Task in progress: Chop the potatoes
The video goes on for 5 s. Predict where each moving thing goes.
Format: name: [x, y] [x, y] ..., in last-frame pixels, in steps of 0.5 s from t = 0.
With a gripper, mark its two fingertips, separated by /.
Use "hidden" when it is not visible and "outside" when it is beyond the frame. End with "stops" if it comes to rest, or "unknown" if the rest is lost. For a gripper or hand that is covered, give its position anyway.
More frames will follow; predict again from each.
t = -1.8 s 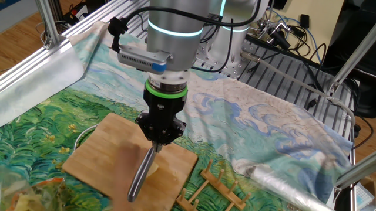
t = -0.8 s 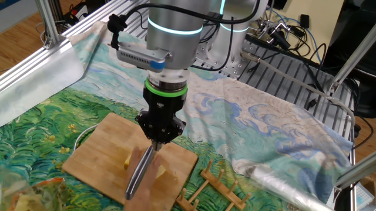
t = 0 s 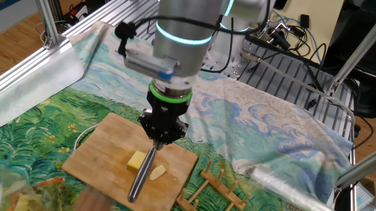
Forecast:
steel kitchen knife: [156, 147] [156, 157] [151, 159] [142, 156] [139, 154] [140, 155] [141, 156] [142, 157] [143, 155] [144, 152] [144, 159]
gripper: [159, 147]/[159, 147] [159, 157]/[158, 156] [153, 159]/[152, 158] [145, 156]/[144, 156] [140, 158]/[140, 158] [143, 159]/[142, 159] [143, 160]/[143, 160] [144, 160]/[144, 160] [146, 159]/[146, 159] [146, 156]/[146, 156] [146, 166]/[146, 165]

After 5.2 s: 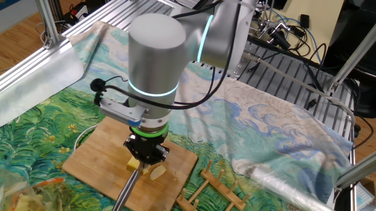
gripper: [146, 166]/[146, 165] [146, 165]/[145, 164] [146, 158]/[146, 158] [147, 166]/[146, 166] [146, 166]/[146, 166] [146, 159]/[146, 159] [146, 158]/[146, 158] [147, 165]/[146, 165] stops

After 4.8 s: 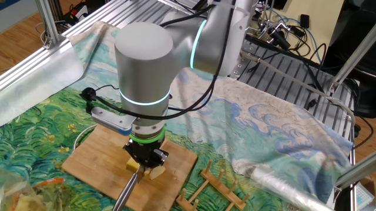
steel kitchen knife: [143, 165] [144, 165] [145, 164] [147, 162] [146, 160] [143, 157] [139, 157] [139, 158] stops
gripper: [148, 168]/[147, 167] [148, 167]/[148, 166] [151, 167]/[150, 167] [152, 165]/[151, 165] [151, 160]/[151, 159] [146, 158]/[146, 158] [143, 157]/[143, 157] [143, 158]/[143, 157] [143, 167]/[143, 166] [143, 166]/[142, 166] [144, 162]/[143, 162]

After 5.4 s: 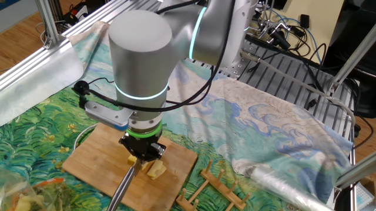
steel kitchen knife: [139, 159] [139, 162] [139, 166] [139, 167] [140, 165] [140, 165] [140, 165] [140, 164] [141, 161] [142, 159] [144, 157]

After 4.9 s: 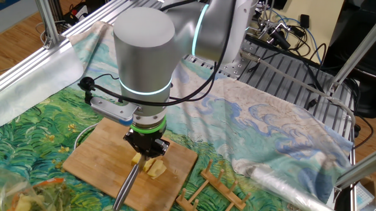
steel kitchen knife: [143, 156] [146, 159] [147, 158] [146, 159] [146, 159] [146, 158] [144, 158] [135, 157] [127, 156] [119, 155] [111, 154]
peeled potato block: [140, 159] [142, 159] [142, 159] [142, 159] [142, 159] [142, 159] [139, 159] [131, 157] [124, 156] [117, 154] [109, 153]
thin rectangular potato slice: [149, 164] [150, 164] [150, 164] [150, 164] [150, 164] [150, 164] [150, 164] [148, 163] [146, 162] [144, 161] [142, 160]
gripper: [148, 158]/[148, 157] [150, 159]/[150, 158] [152, 160]/[151, 160] [151, 161]/[150, 161] [152, 158]/[151, 158] [151, 157]/[151, 157] [152, 163]/[152, 163] [150, 163]/[150, 163] [141, 162]/[141, 162] [125, 160]/[125, 160] [110, 156]/[110, 156]

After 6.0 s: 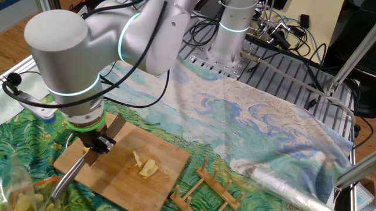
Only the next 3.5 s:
steel kitchen knife: [94, 152] [117, 154] [150, 160] [162, 159] [162, 159] [160, 159] [151, 159] [143, 158]
gripper: [101, 153]/[100, 153] [124, 155]/[124, 155] [157, 160]/[157, 160] [167, 161]/[167, 161] [167, 160]/[167, 160] [165, 159]/[164, 159] [153, 158]/[153, 158] [147, 159]/[147, 158]

